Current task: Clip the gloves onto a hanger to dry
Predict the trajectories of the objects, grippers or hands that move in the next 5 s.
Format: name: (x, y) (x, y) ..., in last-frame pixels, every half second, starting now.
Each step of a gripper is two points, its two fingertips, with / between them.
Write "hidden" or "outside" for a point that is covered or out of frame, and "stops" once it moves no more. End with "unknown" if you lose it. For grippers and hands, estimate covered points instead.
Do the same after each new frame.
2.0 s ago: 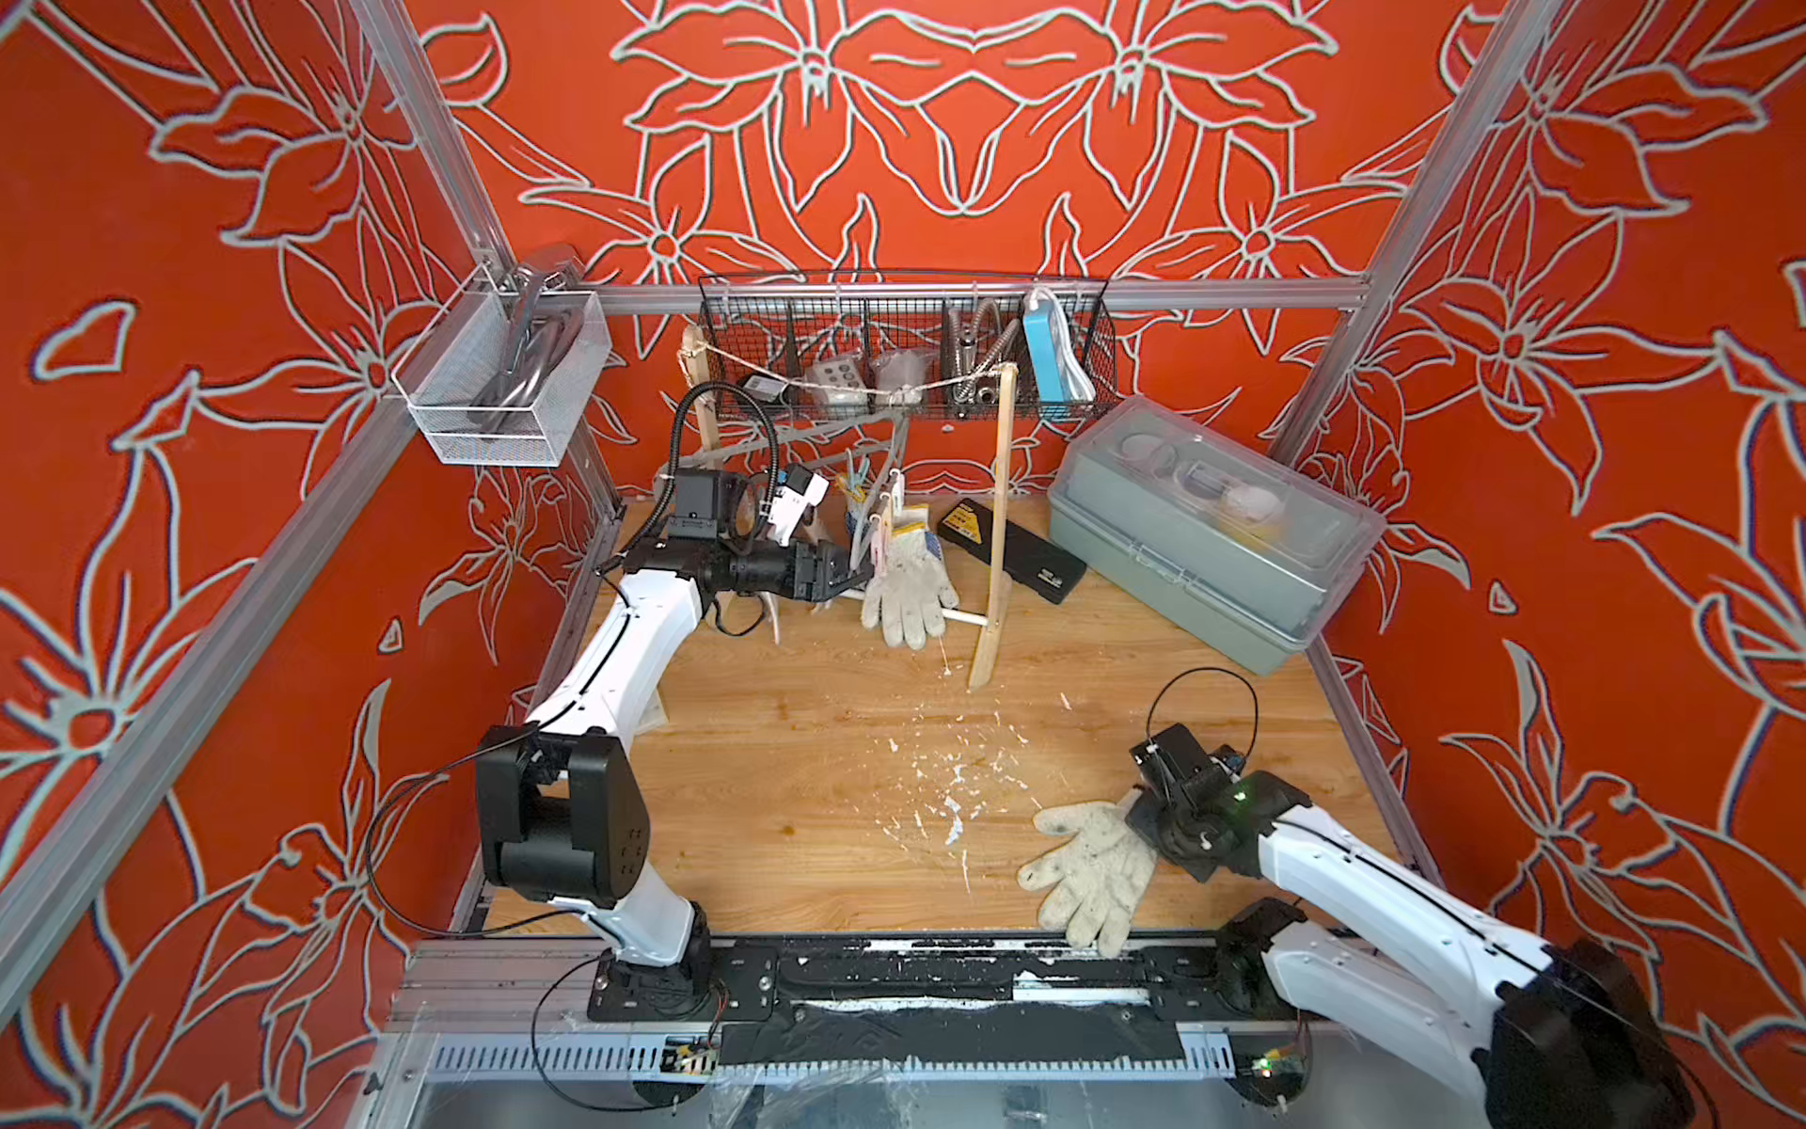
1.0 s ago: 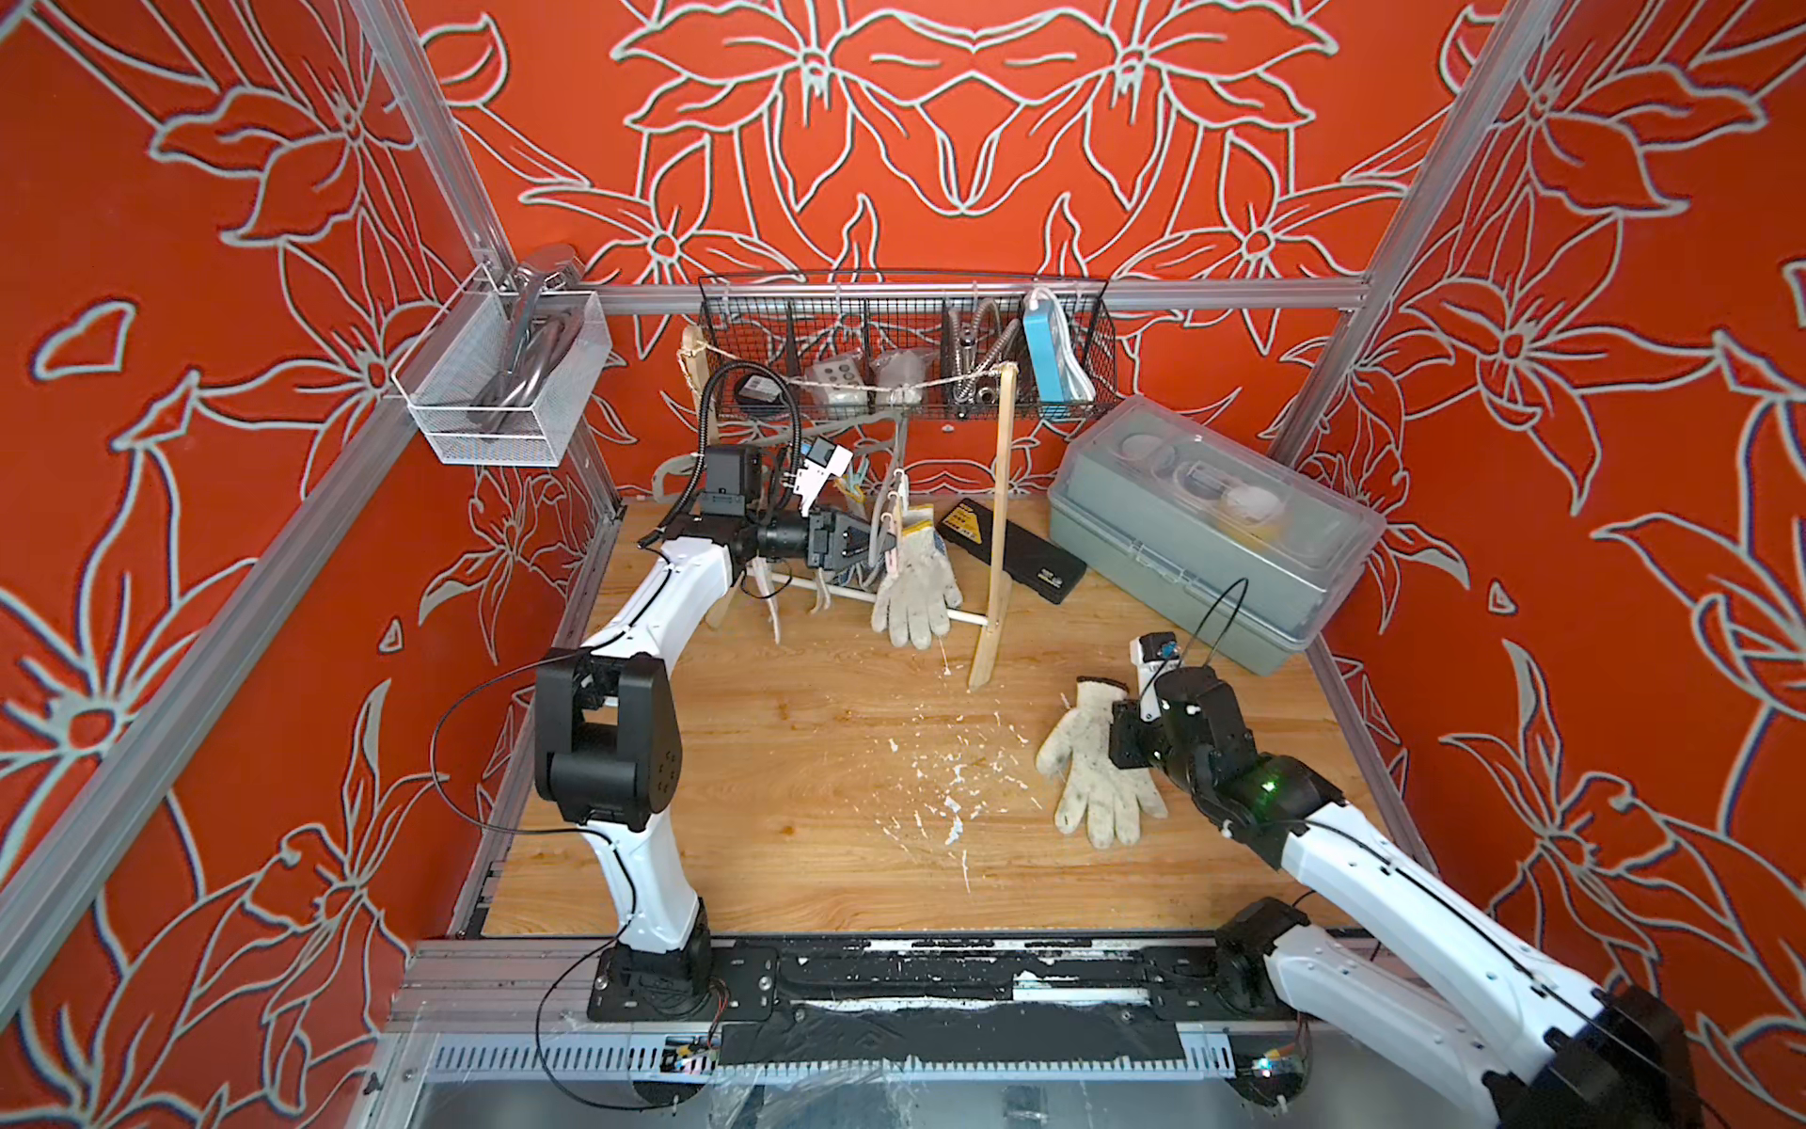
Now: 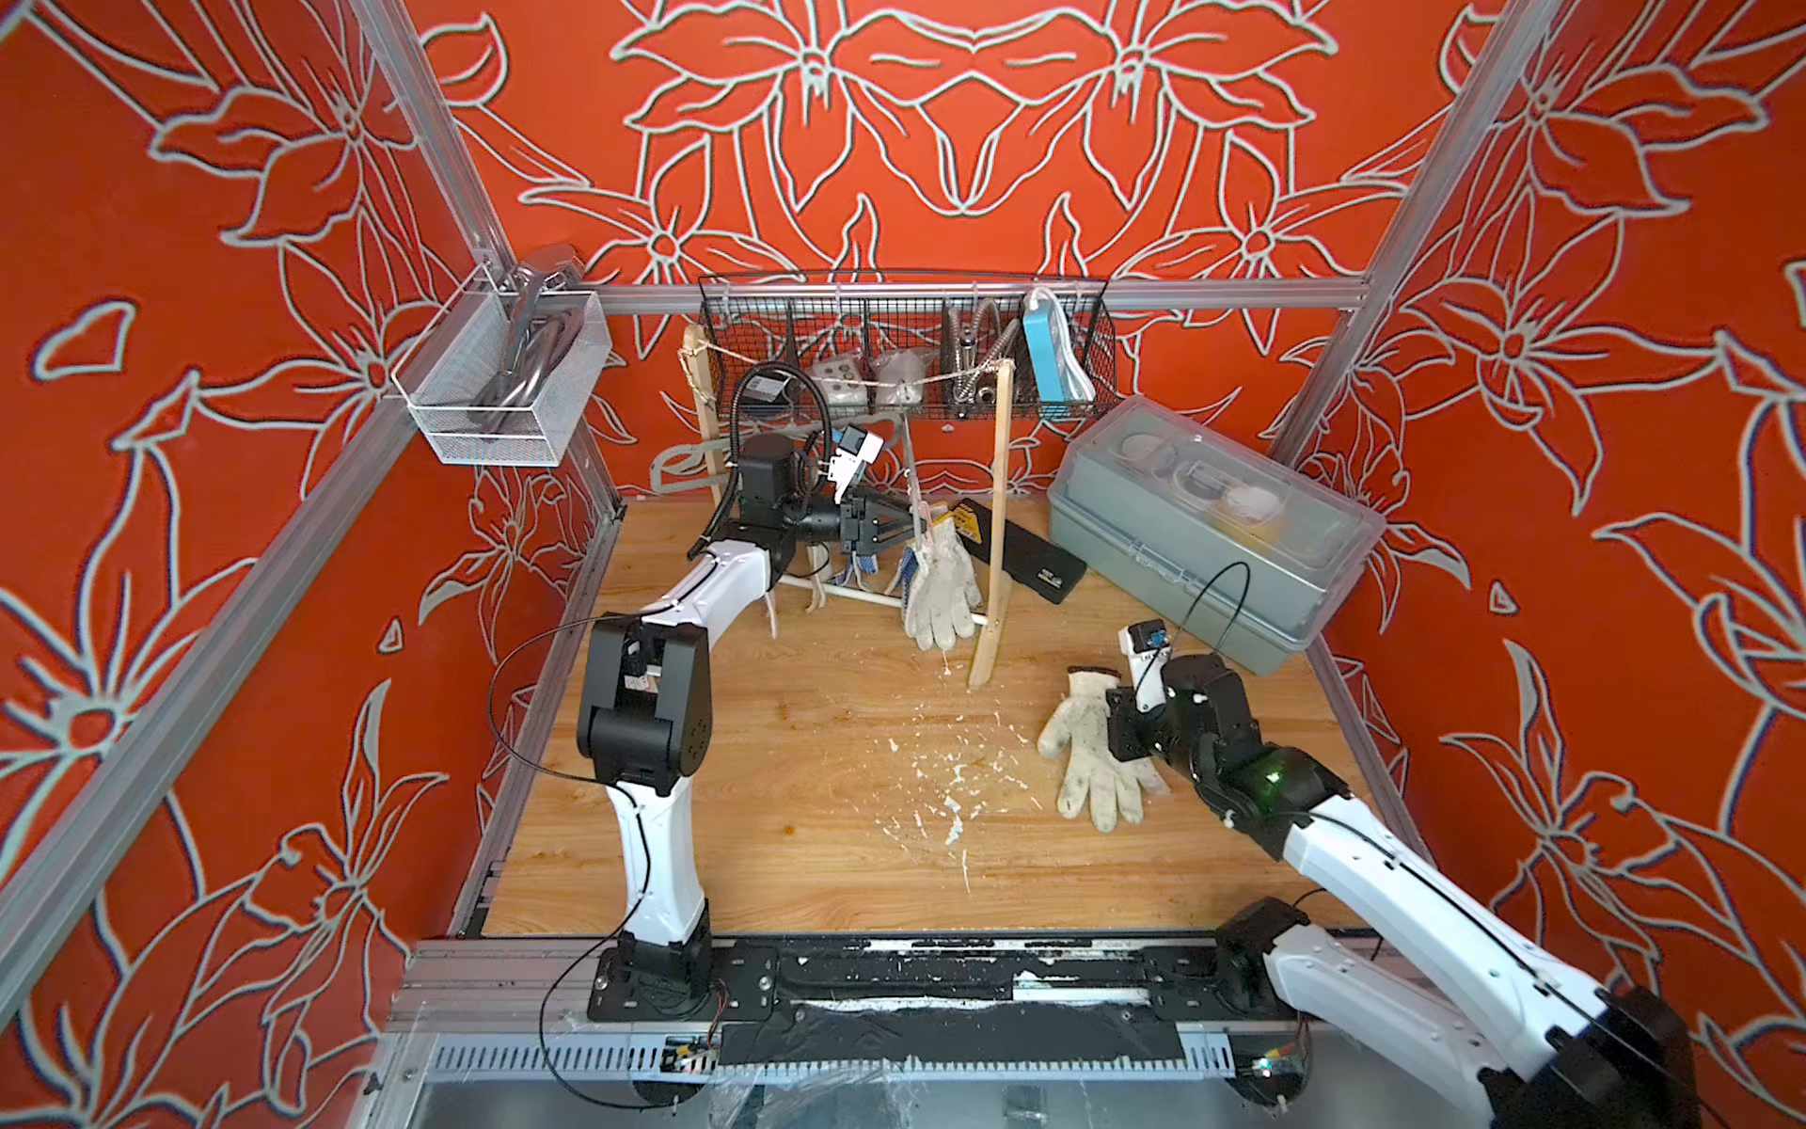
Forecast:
white glove with dark cuff: (1101, 748) (1099, 746) (1096, 745) (1094, 745) (1070, 727) (1013, 680) (957, 634) (936, 615) (937, 615) (928, 618) (911, 607)
robot's left gripper: (919, 514)/(923, 525) (927, 526)/(930, 540) (927, 534)/(928, 550) (915, 521)/(914, 533) (910, 518)/(910, 524) (910, 526)/(910, 531) (912, 530)/(914, 535) (915, 535)/(917, 539) (916, 537)/(918, 542) (900, 542)/(914, 558) (848, 585)/(879, 607)
robot's right gripper: (1112, 694)/(1114, 694) (1109, 689)/(1111, 688) (1103, 693)/(1105, 692) (1100, 690)/(1101, 690) (1090, 691)/(1092, 690) (1012, 627)/(1013, 626) (951, 588)/(952, 587) (934, 582)/(935, 581) (925, 574)/(926, 573) (923, 578)/(924, 577) (918, 588)/(933, 578)

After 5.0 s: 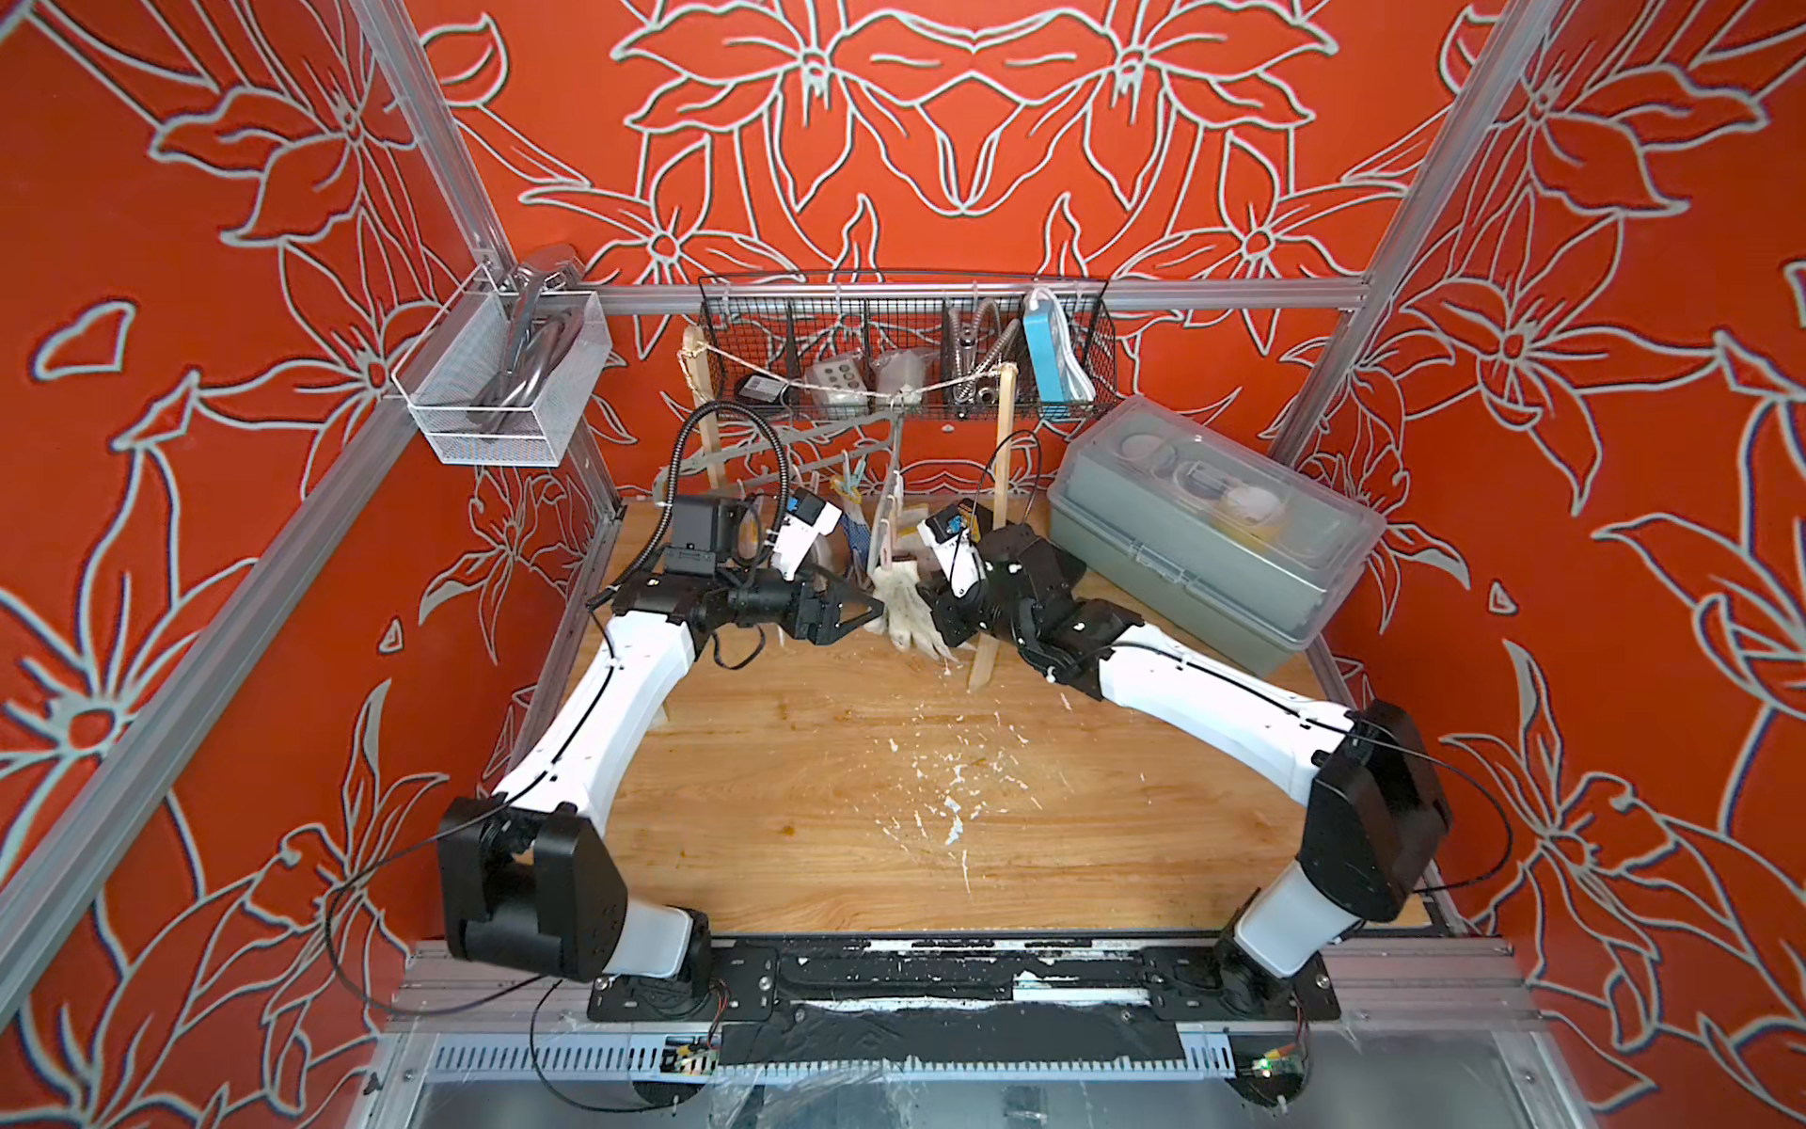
white glove with dark cuff: (911, 607) (903, 607) (903, 607) (908, 645) (923, 654) stops
white glove with yellow cuff: (914, 576) (911, 576) (911, 576) (937, 603) (953, 611) stops
grey clip hanger: (787, 471) (785, 471) (785, 471) (837, 521) (866, 539) (880, 545) stops
wooden drying rack with string: (849, 508) (849, 508) (849, 508) (874, 550) (896, 559) stops
robot's left gripper: (848, 585)/(879, 607) (717, 648)/(764, 643) (662, 602)/(706, 589) (695, 532)/(736, 532) (705, 502)/(736, 506) (717, 515)/(729, 516) (724, 577)/(738, 577) (727, 613)/(775, 614) (627, 680)/(700, 662) (648, 668)/(713, 649) (673, 653)/(738, 643)
robot's right gripper: (918, 588)/(933, 578) (927, 589)/(950, 573) (972, 578)/(1001, 559) (1000, 575)/(1030, 555) (1009, 580)/(1039, 560) (1007, 584)/(1036, 564) (1024, 596)/(1053, 575) (1069, 622)/(1108, 600) (1133, 694)/(1203, 691) (1168, 654)/(1243, 658) (1163, 648)/(1236, 650)

